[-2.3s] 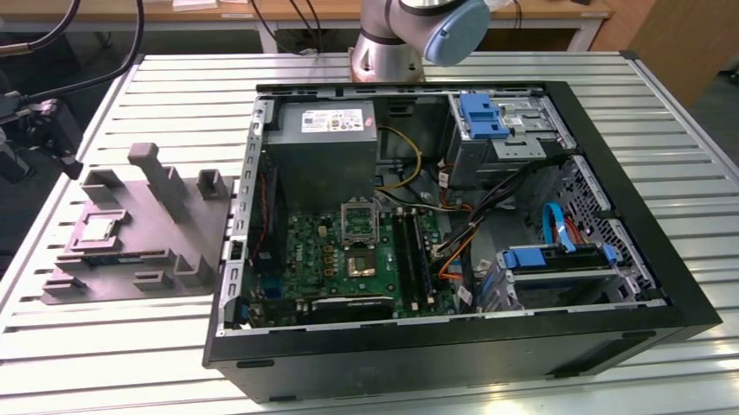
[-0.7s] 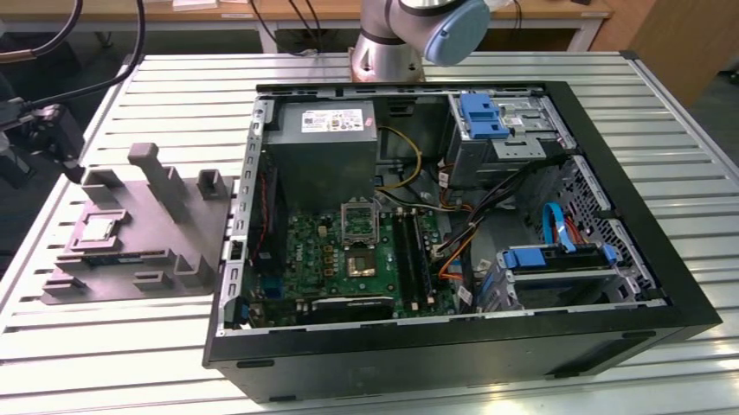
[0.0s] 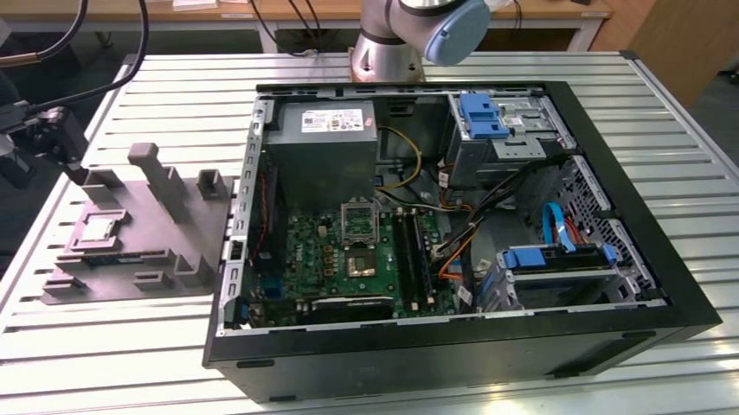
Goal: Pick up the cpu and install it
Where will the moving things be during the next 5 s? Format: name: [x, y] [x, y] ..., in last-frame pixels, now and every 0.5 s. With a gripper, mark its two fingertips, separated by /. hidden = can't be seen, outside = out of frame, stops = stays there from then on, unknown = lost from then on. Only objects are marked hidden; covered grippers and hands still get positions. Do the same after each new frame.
gripper: [86, 186]/[36, 191] [86, 187]/[36, 191] [86, 188]/[36, 192] [87, 188]/[36, 193] [87, 189]/[37, 193] [89, 190]/[39, 194] [91, 192]/[41, 195] [92, 193]/[42, 196] [92, 193]/[42, 196] [94, 194]/[45, 198] [99, 199]/[51, 202]

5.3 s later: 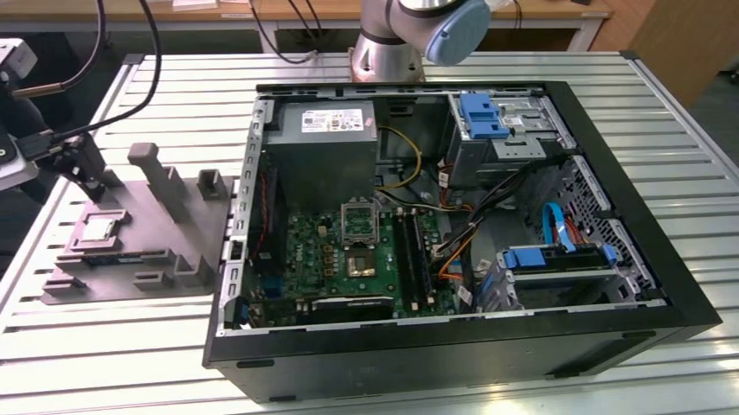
gripper: [103, 202]/[55, 206] [106, 206]/[58, 209] [106, 206]/[59, 209] [106, 206]/[59, 209] [106, 206]/[59, 209] [105, 209]/[65, 212] [109, 213]/[69, 215] [112, 217]/[74, 219] [116, 221]/[77, 222] [121, 224]/[78, 226] [123, 227]/[81, 228]

